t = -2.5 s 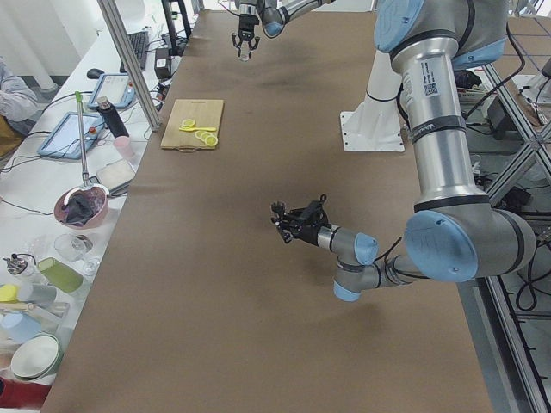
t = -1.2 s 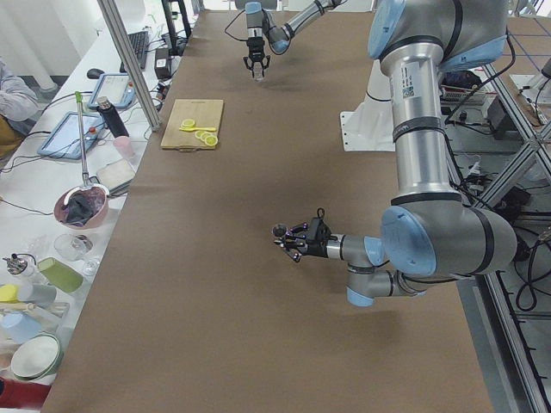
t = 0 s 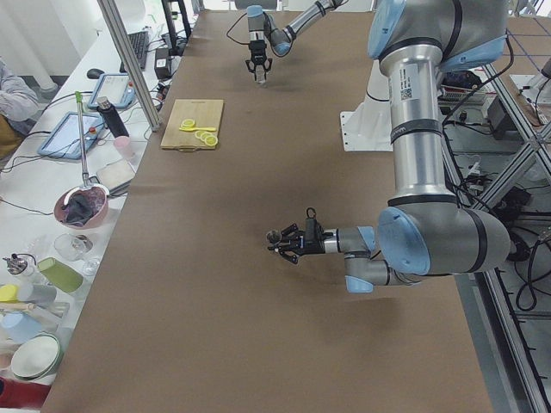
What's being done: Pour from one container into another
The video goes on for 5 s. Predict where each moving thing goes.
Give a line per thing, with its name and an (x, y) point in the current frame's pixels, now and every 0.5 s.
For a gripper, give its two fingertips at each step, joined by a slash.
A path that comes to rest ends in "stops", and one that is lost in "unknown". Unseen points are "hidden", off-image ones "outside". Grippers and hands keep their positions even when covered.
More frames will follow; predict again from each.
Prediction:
robot's left gripper: (268, 248)/(269, 242) (267, 249)/(267, 244) (264, 245)/(264, 240) (264, 241)/(264, 236) (264, 241)/(264, 236) (264, 243)/(265, 233) (269, 248)/(270, 227) (272, 251)/(273, 230) (273, 246)/(274, 224) (273, 246)/(274, 224) (260, 236)/(268, 215)
robot's right gripper: (268, 82)/(259, 83) (267, 83)/(259, 84) (269, 82)/(255, 83) (270, 81)/(254, 82) (267, 74)/(250, 74) (249, 59)/(233, 54) (234, 37)/(223, 29) (240, 22)/(234, 13) (254, 14)/(253, 5) (269, 11)/(271, 4) (278, 11)/(280, 5)

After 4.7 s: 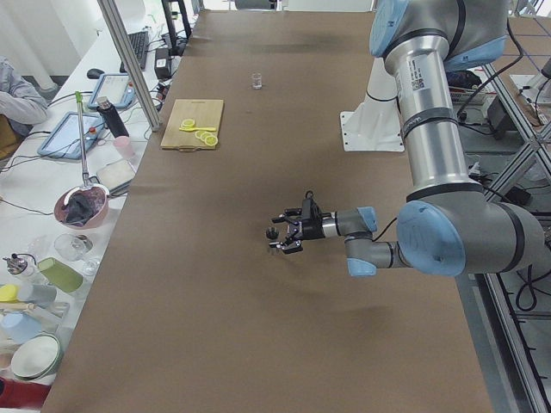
robot's left gripper: (269, 244)/(272, 222) (257, 234)/(267, 213) (251, 248)/(261, 225) (246, 274)/(249, 248) (236, 284)/(238, 257) (240, 307)/(248, 277) (256, 315)/(262, 282) (262, 316)/(267, 283) (254, 315)/(265, 283) (251, 322)/(264, 291) (252, 324)/(265, 292)

